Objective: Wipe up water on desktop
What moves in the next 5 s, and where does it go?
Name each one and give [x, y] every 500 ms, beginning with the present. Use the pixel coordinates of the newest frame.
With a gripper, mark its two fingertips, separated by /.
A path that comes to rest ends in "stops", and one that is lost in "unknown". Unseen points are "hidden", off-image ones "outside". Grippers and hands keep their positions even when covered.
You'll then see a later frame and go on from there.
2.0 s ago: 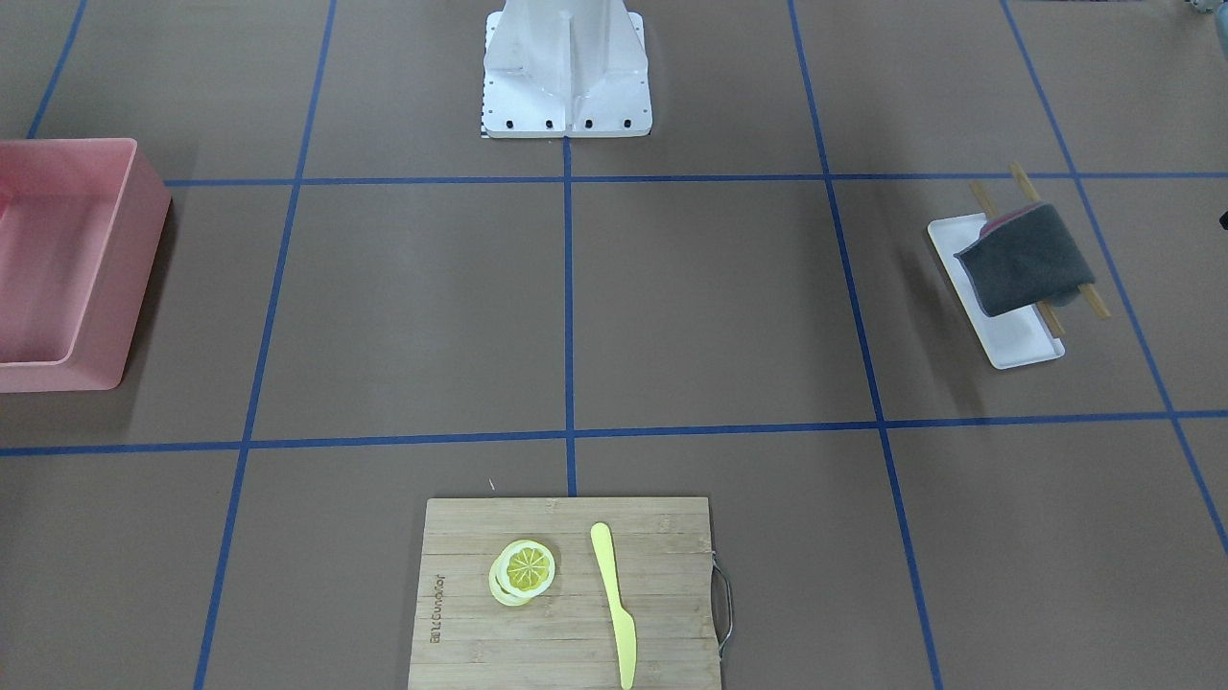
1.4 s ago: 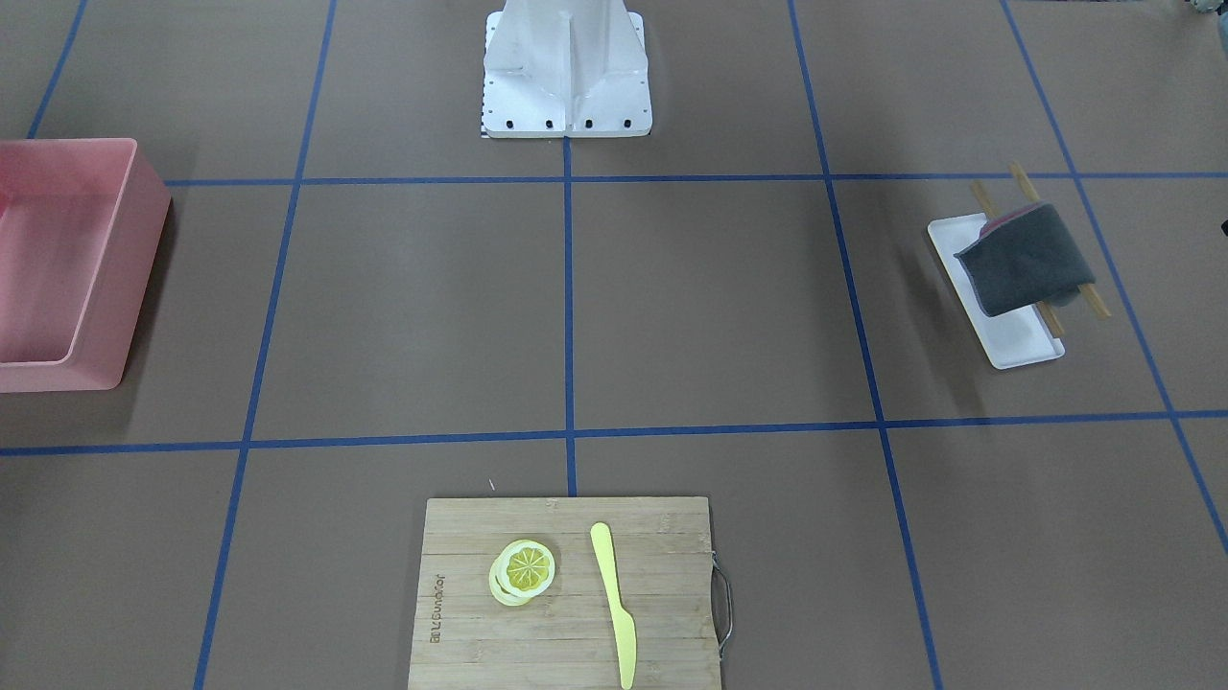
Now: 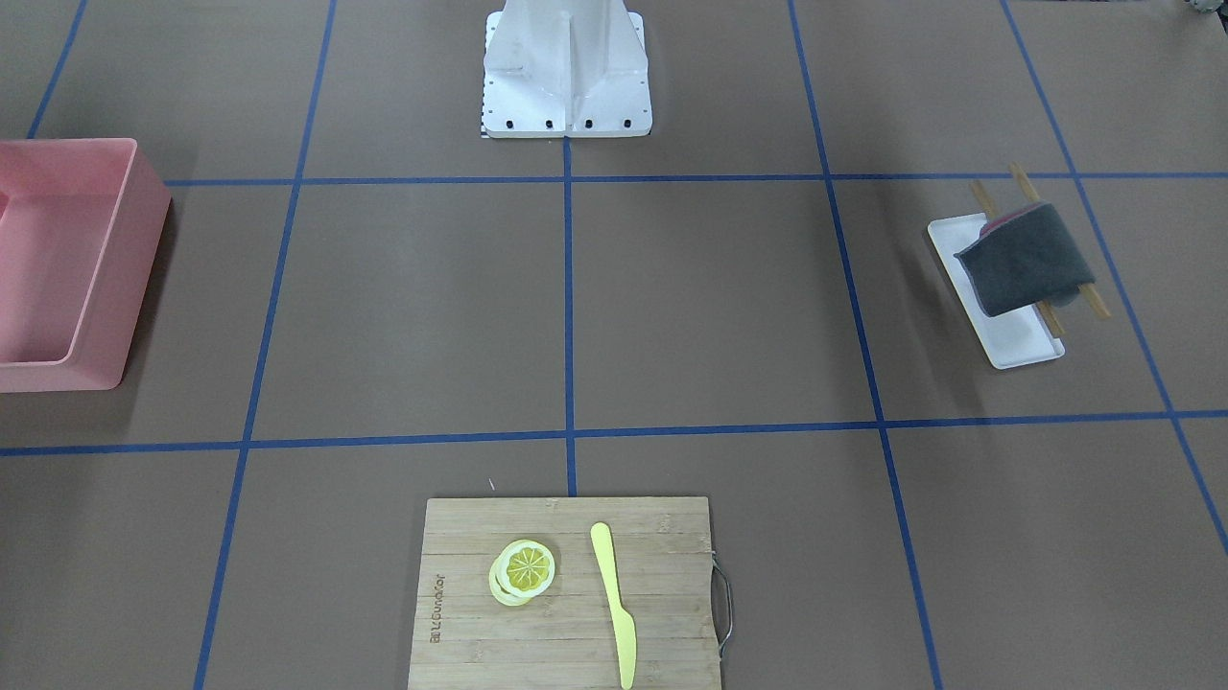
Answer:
dark grey cloth with pink backing: [1025, 259] [1025, 259] [1025, 259] [1025, 259] [1025, 259] [1023, 256] [1021, 253] [1013, 248] [972, 233] [757, 245] [607, 247]
robot's left gripper: outside outside/[1208, 212] [1200, 228]/[1155, 231] [1133, 230]/[1094, 238] [1101, 226]/[1069, 232] [1084, 236]/[1057, 241] [1064, 240]/[1057, 241] [1049, 227]/[1048, 227] [997, 214]/[996, 214] [771, 224]/[770, 224] [584, 228]/[581, 228]
robot's right gripper: outside outside outside outside outside outside outside outside [20, 245]/outside [251, 253]/[175, 278] [449, 213]/[377, 244]

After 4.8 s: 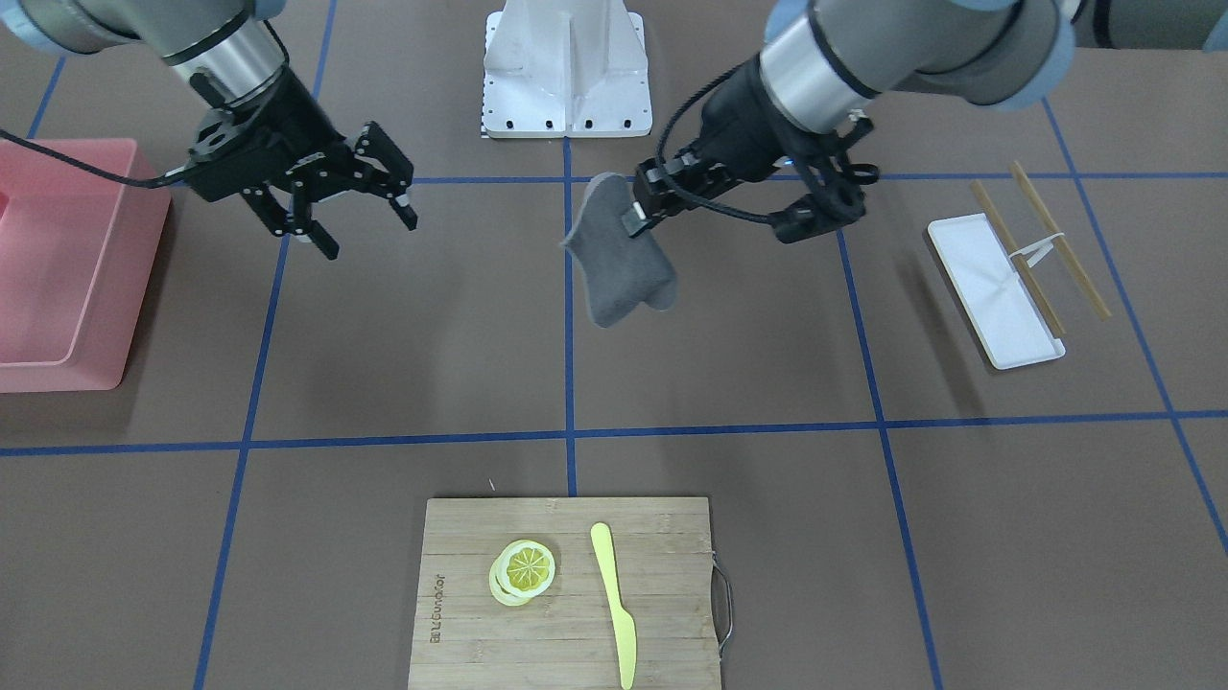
dark grey cloth with pink backing: [618, 253] [588, 237] [558, 221] [527, 205] [518, 196] [456, 205] [376, 220] [359, 242] [411, 270] [452, 292] [448, 286]
robot's left gripper: [634, 228]/[632, 228] [542, 222]/[539, 222] [526, 206]/[524, 207] [513, 183]/[511, 184] [512, 179]/[509, 180] [566, 193]/[530, 201] [694, 244]/[636, 263] [765, 275]/[713, 297] [766, 264]/[714, 284] [790, 275]/[737, 294] [851, 299]/[798, 316]
robot's right gripper: [406, 227]/[332, 254] [497, 197]/[425, 233] [537, 179]/[467, 214] [532, 182]/[493, 202] [518, 182]/[514, 184] [513, 159]/[509, 161] [447, 188]/[443, 188] [323, 219]/[319, 219] [439, 243]/[436, 243] [429, 251]/[426, 251] [313, 240]/[309, 241]

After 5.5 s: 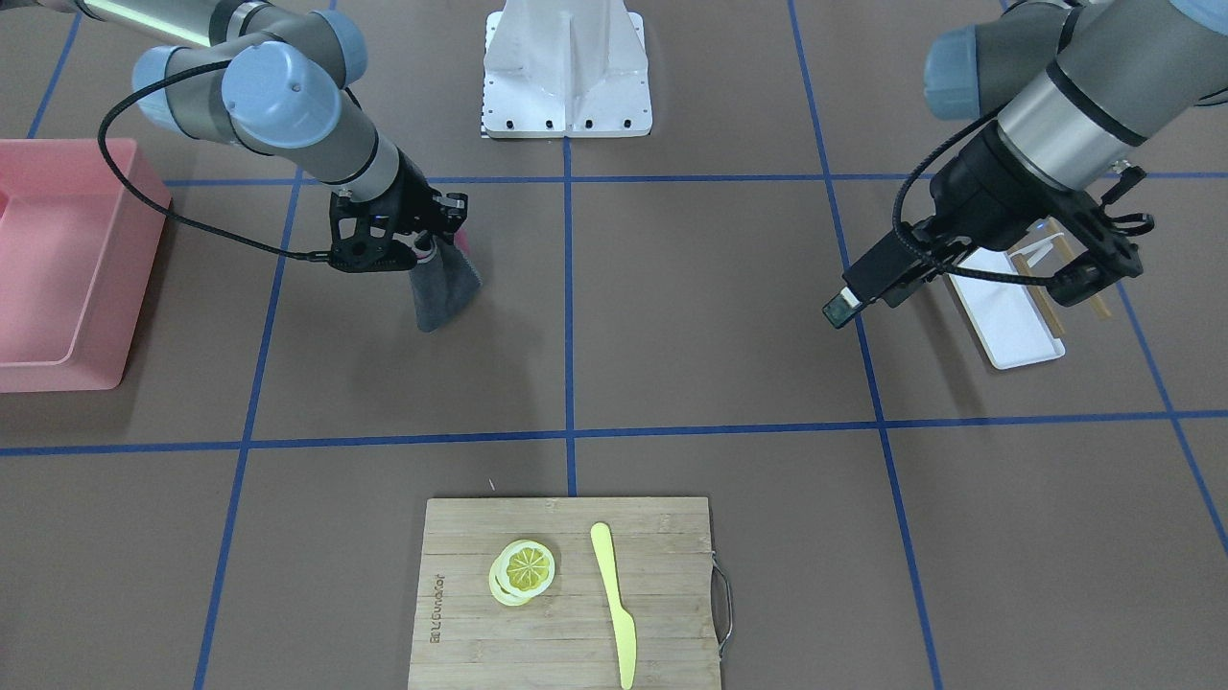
dark grey cloth with pink backing: [443, 280] [428, 280] [414, 280] [399, 280] [409, 275] [299, 253] [147, 226] [24, 207] [32, 226] [39, 245] [46, 263]
robot's left gripper: [882, 302]/[831, 319] [891, 308]/[840, 325] [942, 319]/[891, 335] [1002, 331]/[951, 345] [1122, 340]/[1059, 343] [1226, 337]/[1146, 332] outside/[1172, 327] outside/[1179, 325] outside/[1177, 320] outside/[1162, 289] outside/[1205, 261]
robot's right gripper: [448, 237]/[444, 237] [388, 248]/[384, 248] [328, 248]/[324, 248] [395, 238]/[391, 239] [439, 233]/[436, 233] [305, 220]/[302, 220] [105, 167]/[101, 167] [2, 165]/outside outside outside outside

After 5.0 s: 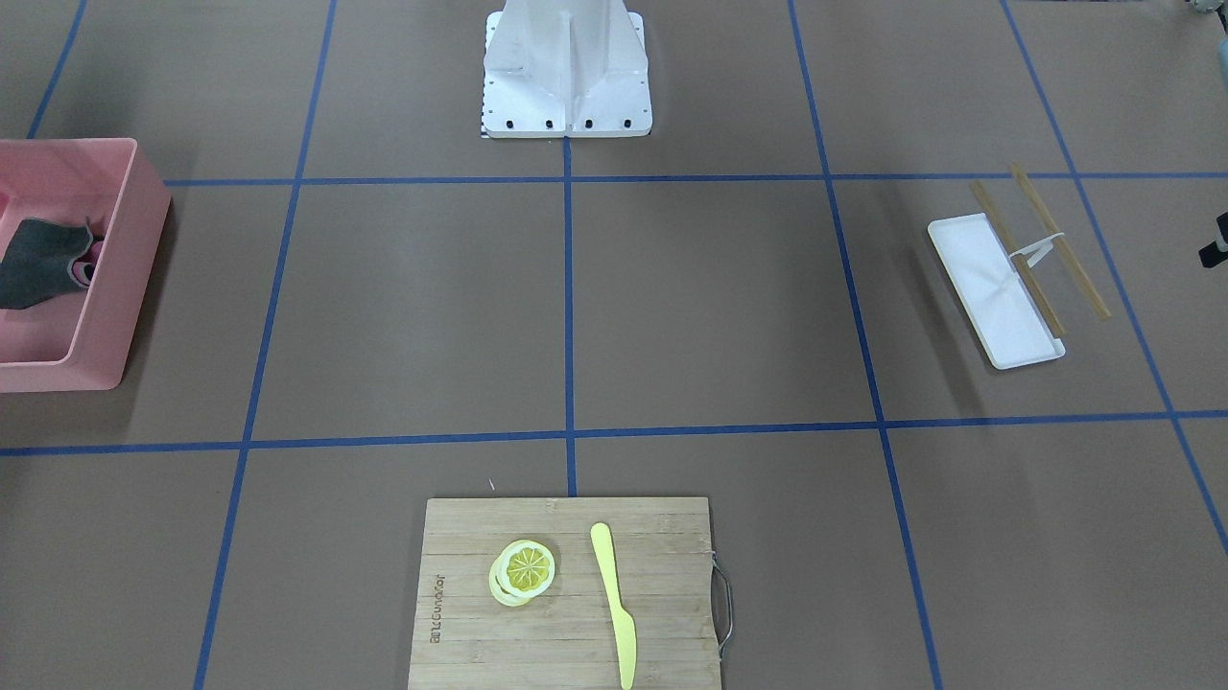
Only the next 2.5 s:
robot's left gripper: outside/[1201, 264] outside/[1221, 233] outside outside outside outside

